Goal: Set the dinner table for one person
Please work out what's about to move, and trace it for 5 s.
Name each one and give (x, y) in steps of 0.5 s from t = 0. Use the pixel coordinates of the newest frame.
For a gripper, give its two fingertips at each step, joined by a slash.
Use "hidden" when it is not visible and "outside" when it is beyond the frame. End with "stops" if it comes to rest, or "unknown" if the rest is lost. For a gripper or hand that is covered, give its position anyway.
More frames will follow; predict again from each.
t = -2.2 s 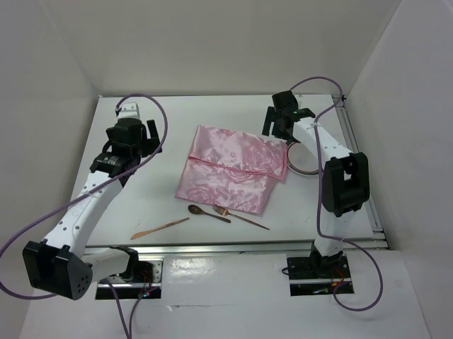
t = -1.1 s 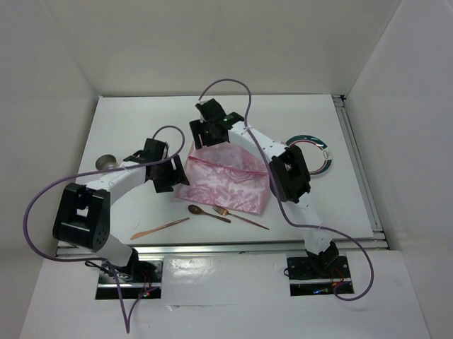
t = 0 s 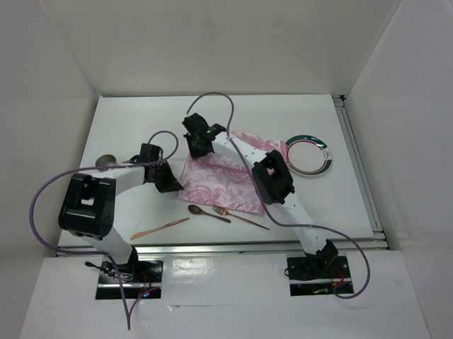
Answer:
pink satin placemat: (231, 170) (217, 157) (200, 142) (189, 131) (202, 145) (203, 150) (204, 152) (207, 157) stops
metal cup: (108, 167) (108, 167) (108, 167) (108, 167) (108, 167) (108, 167) (108, 167) (108, 167) hidden hidden (121, 165)
robot's left gripper: (181, 188)/(181, 188) (173, 154)/(173, 154) (139, 103)/(139, 103) (115, 84)/(115, 84) (144, 96)/(153, 90) (154, 119)/(155, 118) (162, 167)/(162, 167) (164, 181)/(164, 181) (143, 156)/(152, 152) (102, 155)/(118, 146) (112, 163)/(120, 159)
robot's right gripper: (195, 156)/(195, 156) (216, 100)/(216, 100) (250, 69)/(250, 69) (265, 80)/(265, 80) (261, 88)/(271, 90) (257, 121)/(257, 121) (240, 162)/(240, 162) (250, 174)/(250, 174) (245, 158)/(250, 158) (225, 144)/(241, 144) (225, 148)/(241, 148)

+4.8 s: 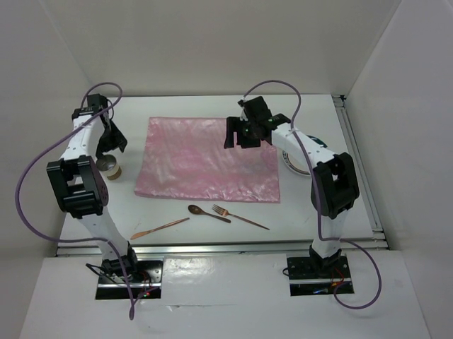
metal cup: (108, 167) (141, 162) (173, 158) (230, 193) (253, 201) (261, 204) (261, 205) (259, 202) (256, 145) (256, 129) (256, 126)
robot's left gripper: (106, 160)/(121, 151) (116, 160)/(116, 160) (156, 143)/(156, 143) (243, 194)/(243, 194) (268, 202)/(268, 202) (264, 195)/(276, 201) (176, 138)/(190, 136) (164, 145)/(178, 142) (164, 144)/(176, 141) (156, 148)/(169, 144) (155, 152)/(168, 149)
robot's right gripper: (225, 147)/(241, 147) (226, 149)/(243, 149) (246, 139)/(264, 142) (286, 135)/(305, 145) (311, 143)/(329, 158) (304, 149)/(321, 163) (266, 177)/(284, 185) (266, 198)/(272, 200) (270, 159)/(270, 159) (265, 123)/(265, 123) (259, 123)/(274, 128)

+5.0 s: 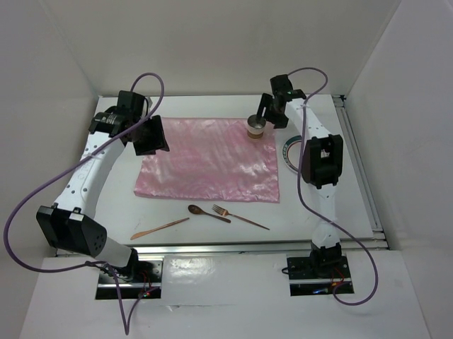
white plate with green rim: (307, 155) (307, 155) (307, 155) (306, 151) (303, 132) (256, 111) (201, 149) (203, 154) stops
robot's left gripper: (155, 152)/(168, 149) (157, 150)/(170, 147) (159, 150)/(173, 147) (159, 151)/(172, 148) (159, 152)/(172, 149) (154, 146)/(167, 142) (151, 151)/(164, 146) (155, 181)/(167, 174) (155, 210)/(165, 201) (160, 230)/(168, 219) (163, 232)/(169, 221)
robot's right gripper: (259, 122)/(275, 127) (312, 148)/(327, 161) (304, 169)/(313, 185) (309, 169)/(310, 173) (322, 142)/(322, 142) (272, 123)/(272, 123) (226, 151)/(226, 151) (223, 154)/(226, 156) (220, 150)/(234, 157) (225, 146)/(240, 150) (231, 146)/(246, 150)

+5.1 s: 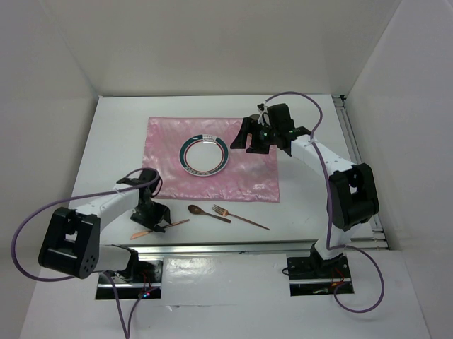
copper knife: (159, 230) (160, 225) (163, 197) (219, 170) (251, 167) (251, 172) stops
copper fork: (239, 217) (239, 217) (239, 217) (239, 217) (239, 217) (239, 217) (239, 217) (239, 217) (239, 218) (230, 210) (193, 171)
robot's left gripper: (163, 231)/(169, 222) (165, 228)/(166, 226) (158, 195)/(159, 193) (226, 171)/(228, 170) (252, 169)/(253, 169) (248, 175)/(257, 174) (220, 136)/(230, 135) (162, 135)/(172, 132) (158, 140)/(168, 136) (153, 134)/(163, 130) (128, 132)/(139, 126)
robot's right gripper: (231, 147)/(246, 151) (231, 147)/(245, 151) (233, 144)/(247, 148) (280, 138)/(294, 149) (288, 148)/(302, 159) (287, 154)/(302, 164) (245, 181)/(261, 180) (235, 214)/(246, 207) (237, 218)/(244, 212) (234, 219)/(234, 219) (176, 154)/(177, 154)

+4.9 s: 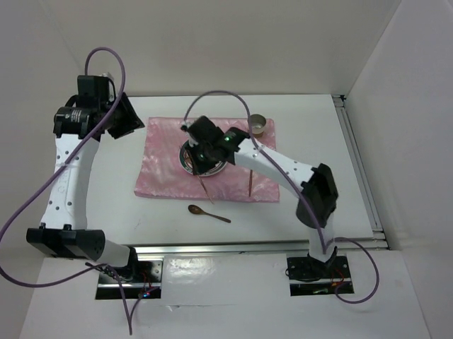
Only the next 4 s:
copper fork: (198, 177) (172, 150) (169, 158) stops
dark wooden spoon: (208, 213) (208, 213) (208, 213) (208, 213) (208, 213) (209, 212) (230, 194) (264, 165) (264, 170)
robot's left gripper: (133, 129)/(143, 124) (125, 139)/(135, 133) (124, 149)/(137, 142) (125, 157)/(139, 150) (124, 159)/(137, 152) (128, 163)/(141, 156) (128, 160)/(141, 154) (126, 161)/(139, 155) (129, 165)/(142, 159)
robot's right gripper: (195, 173)/(196, 173) (170, 150)/(171, 150) (163, 155)/(171, 156) (166, 148)/(176, 146) (203, 210)/(213, 197) (210, 217)/(217, 208) (218, 209)/(218, 209) (265, 167)/(265, 167) (256, 168)/(271, 168)

